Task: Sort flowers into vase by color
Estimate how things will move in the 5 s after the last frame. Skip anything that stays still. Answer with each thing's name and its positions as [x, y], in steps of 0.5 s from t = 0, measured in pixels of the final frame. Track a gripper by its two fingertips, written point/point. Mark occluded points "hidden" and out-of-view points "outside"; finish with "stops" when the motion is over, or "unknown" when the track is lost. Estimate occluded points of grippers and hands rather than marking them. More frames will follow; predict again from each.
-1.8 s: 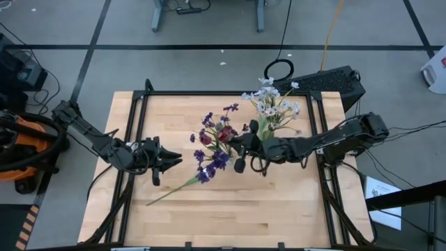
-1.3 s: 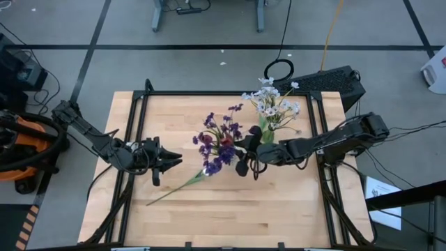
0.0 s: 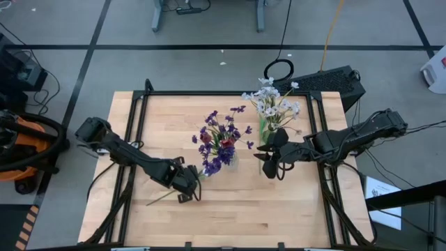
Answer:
white tulip: [183, 186] [186, 188] [197, 195] [217, 192] [240, 190] [260, 192] [263, 186] [265, 184] stops
robot's left gripper: [190, 178]/[191, 183] [189, 183]/[189, 184] [196, 194]/[196, 194] [223, 198]/[223, 198] [240, 191]/[240, 191] [263, 193]/[263, 193] [264, 187]/[264, 187] stops
robot's right gripper: [255, 155]/[257, 149] [258, 162]/[260, 157] [278, 171]/[280, 167] [297, 172]/[297, 171] [299, 171]/[299, 170] [286, 173]/[286, 173] [282, 175]/[282, 175] [274, 183]/[274, 180] [271, 190]/[270, 180] [266, 189]/[264, 179] [263, 183]/[263, 179]

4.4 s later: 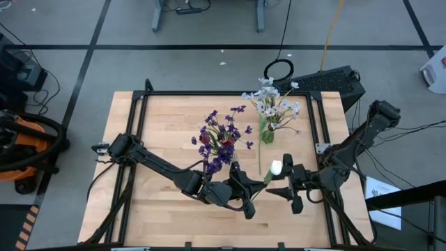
white tulip: [266, 182] [266, 181] [266, 181] [265, 180] [265, 176] [269, 166] [272, 155] [277, 144] [290, 132] [302, 122] [308, 122]
robot's left gripper: [266, 184]/[266, 184] [266, 184]/[266, 184] [265, 184]/[266, 186] [263, 181]/[265, 187] [230, 179]/[231, 186] [207, 177]/[208, 184] [184, 153]/[184, 160] [177, 146]/[177, 152] [178, 153]/[177, 155] [177, 147]/[178, 149] [177, 144]/[177, 146]
robot's right gripper: [266, 190]/[265, 180] [264, 184]/[263, 178] [262, 182]/[262, 181] [262, 181]/[262, 181] [263, 173]/[263, 173] [271, 154]/[271, 153] [271, 147]/[271, 147] [273, 143]/[273, 143] [294, 118]/[294, 118] [289, 131]/[289, 131] [301, 129]/[301, 129]

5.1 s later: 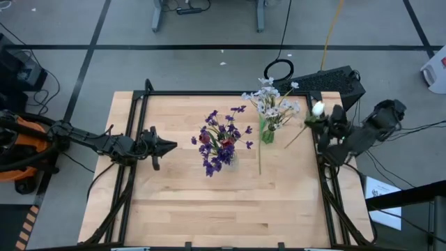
white tulip: [309, 122] [307, 119] [298, 118] [291, 118] [286, 121] [283, 124] [279, 128] [279, 124] stops
robot's right gripper: [304, 123]/[304, 123] [303, 118]/[303, 118] [298, 115]/[298, 115] [293, 114]/[293, 114] [290, 115]/[291, 115] [282, 119]/[282, 119] [278, 125]/[279, 123] [279, 128]/[284, 123] [285, 150]/[287, 148] [280, 162]/[281, 160] [268, 165]/[270, 164]

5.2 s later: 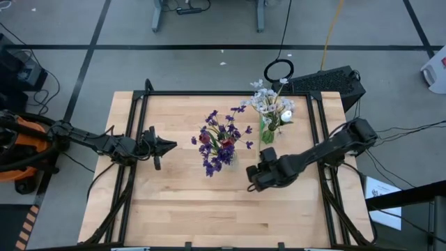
white tulip: [261, 135] [261, 135] [260, 137] [260, 153] [261, 169] [261, 178] [261, 178] [270, 181] [279, 152] [289, 125] [299, 112]
robot's right gripper: [261, 165]/[263, 165] [260, 166]/[263, 165] [258, 167]/[260, 167] [274, 196]/[274, 196] [276, 202]/[279, 200] [259, 180]/[265, 175] [257, 180]/[262, 176] [268, 182]/[268, 182] [279, 162]/[279, 162] [283, 139]/[283, 139] [291, 122]/[291, 122]

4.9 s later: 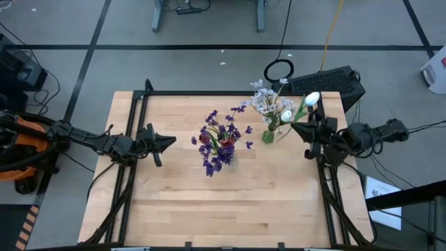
white tulip: [280, 123] [279, 122] [272, 125] [272, 130] [273, 129] [275, 129] [279, 131] [282, 130] stops
white tulip: [299, 113] [298, 106] [283, 106] [275, 112] [276, 113] [278, 114] [282, 116] [285, 115] stops
green vase with small white flowers: [268, 112] [268, 112] [267, 112] [267, 112] [276, 112] [284, 112] [289, 113] [293, 113] stops
robot's right gripper: [290, 125]/[290, 125] [291, 113]/[291, 113] [278, 113]/[278, 113] [272, 119]/[272, 119] [272, 123]/[272, 123] [277, 121]/[277, 121] [281, 127]/[282, 126] [283, 128]/[284, 127] [290, 127]/[293, 122] [298, 138]/[299, 135] [284, 143]/[284, 143]

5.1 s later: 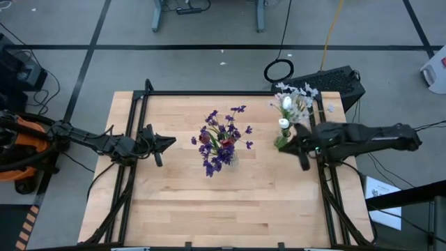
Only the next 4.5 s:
robot's left gripper: [176, 139]/[176, 140] [176, 139]/[176, 140] [176, 139]/[176, 140] [176, 139]/[176, 140] [176, 139]/[176, 140] [176, 139]/[176, 140] [177, 144]/[177, 146] [179, 155]/[179, 157] [177, 147]/[176, 149] [174, 146]/[174, 147]

